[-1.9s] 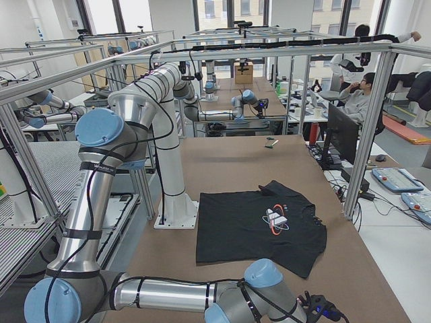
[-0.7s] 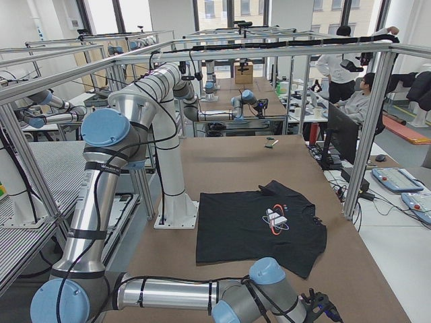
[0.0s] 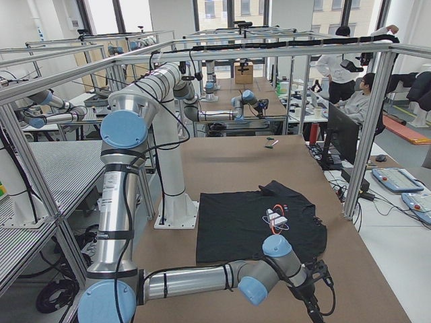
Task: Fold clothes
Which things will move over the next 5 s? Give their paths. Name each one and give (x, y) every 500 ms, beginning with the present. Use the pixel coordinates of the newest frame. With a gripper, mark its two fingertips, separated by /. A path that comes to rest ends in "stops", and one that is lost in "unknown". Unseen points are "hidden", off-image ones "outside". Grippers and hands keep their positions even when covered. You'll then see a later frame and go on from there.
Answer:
right gripper: (319, 322)/(323, 322) (308, 304)/(313, 302) (303, 294)/(309, 292) (303, 290)/(308, 288) (303, 285)/(307, 283) (302, 281)/(306, 279) (302, 275)/(304, 273) (299, 253)/(301, 253) (296, 239)/(298, 238) (294, 231)/(296, 230) (290, 234)/(294, 232)

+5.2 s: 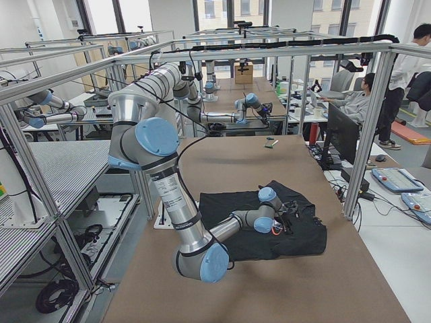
right gripper: (288, 235)/(292, 233) (283, 234)/(288, 233) (280, 232)/(286, 231) (279, 231)/(285, 229) (279, 230)/(284, 229) (279, 231)/(285, 229) (279, 231)/(285, 229) (279, 231)/(285, 230) (279, 232)/(285, 230) (273, 233)/(278, 231) (258, 234)/(264, 233)
left gripper: (265, 124)/(268, 124) (272, 149)/(275, 149) (274, 166)/(277, 166) (272, 177)/(274, 177) (271, 181)/(274, 181) (273, 182)/(275, 181) (274, 182)/(275, 182) (276, 187)/(278, 186) (281, 194)/(282, 193) (279, 196)/(281, 195) (269, 191)/(272, 190)

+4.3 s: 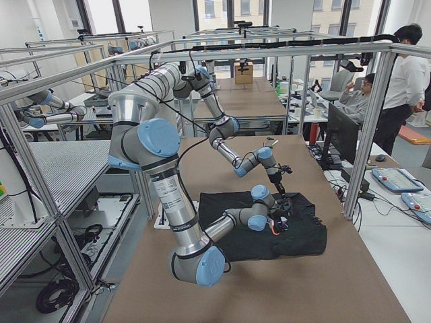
right gripper: (279, 232)/(285, 231) (265, 233)/(270, 232) (250, 235)/(256, 233) (235, 238)/(240, 236) (217, 253)/(222, 252) (202, 265)/(206, 264) (198, 264)/(201, 264) (197, 260)/(200, 259) (196, 255)/(198, 255) (194, 253)/(196, 253) (191, 251)/(193, 251)
left gripper: (283, 198)/(285, 197) (273, 193)/(276, 192) (264, 189)/(266, 188) (255, 185)/(258, 183) (251, 183)/(254, 182) (248, 183)/(251, 181) (249, 184)/(252, 182) (249, 184)/(252, 182) (246, 184)/(249, 183) (229, 187)/(232, 186) (212, 190)/(215, 189)

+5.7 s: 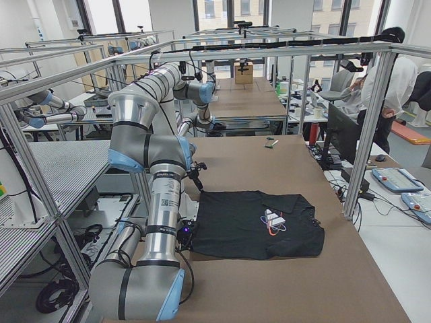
black printed T-shirt: (257, 225) (257, 225) (257, 225) (257, 224) (262, 224) (269, 223) (277, 223) (283, 224) (286, 224) stops
right gripper: (190, 250)/(192, 250) (190, 250)/(192, 250) (191, 247)/(193, 247) (192, 244)/(195, 243) (211, 237)/(213, 237) (238, 234)/(240, 233) (267, 232)/(269, 231) (293, 233)/(295, 232) (310, 239)/(312, 239) (312, 242)/(315, 241) (312, 244)/(317, 243)
left gripper: (201, 192)/(203, 191) (201, 192)/(203, 192) (203, 187)/(205, 187) (205, 181)/(207, 180) (214, 174)/(216, 173) (229, 170)/(231, 170) (245, 168)/(247, 167) (261, 169)/(263, 168) (278, 178)/(280, 177) (285, 180)/(288, 180) (290, 181)/(294, 182)

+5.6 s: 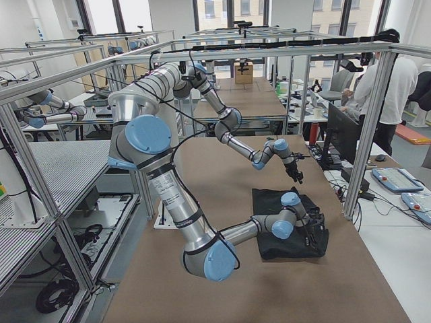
black printed T-shirt: (289, 225) (289, 225) (289, 225) (289, 225) (280, 225) (271, 225) (261, 225) (251, 226) (241, 226) stops
right gripper: (312, 246)/(319, 245) (284, 252)/(289, 250) (264, 257)/(268, 255) (261, 260)/(264, 259) (247, 247)/(249, 245) (232, 232)/(234, 230) (226, 228)/(229, 226) (222, 227)/(226, 225) (219, 226)/(224, 224) (224, 228)/(229, 226) (233, 230)/(238, 228)
left gripper: (296, 182)/(302, 184) (295, 181)/(303, 183) (295, 180)/(304, 183) (295, 180)/(304, 183) (294, 181)/(304, 184) (294, 182)/(304, 185) (285, 182)/(295, 184) (274, 181)/(284, 183) (263, 180)/(273, 182) (257, 183)/(265, 184) (253, 187)/(258, 187)

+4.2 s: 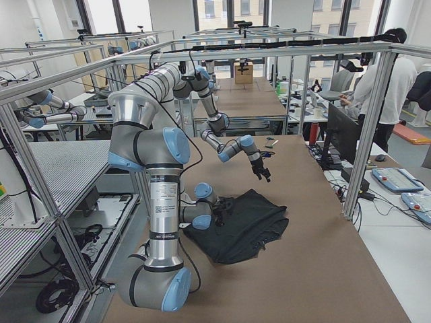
black printed T-shirt: (238, 226) (238, 226) (238, 226) (244, 225) (255, 223) (264, 221) (273, 221) stops
right gripper: (218, 226)/(224, 224) (227, 229)/(232, 227) (236, 231)/(241, 229) (239, 232)/(244, 231) (239, 233)/(243, 231) (239, 233)/(243, 231) (239, 233)/(243, 231) (239, 231)/(244, 229) (235, 222)/(240, 219) (231, 220)/(236, 218) (228, 223)/(232, 221)
left gripper: (260, 180)/(269, 182) (256, 184)/(263, 185) (251, 188)/(256, 188) (260, 188)/(263, 188) (276, 186)/(279, 185) (292, 186)/(295, 185) (308, 189)/(310, 188) (312, 191)/(317, 192) (304, 187)/(313, 189) (300, 185)/(311, 188) (299, 184)/(309, 188)

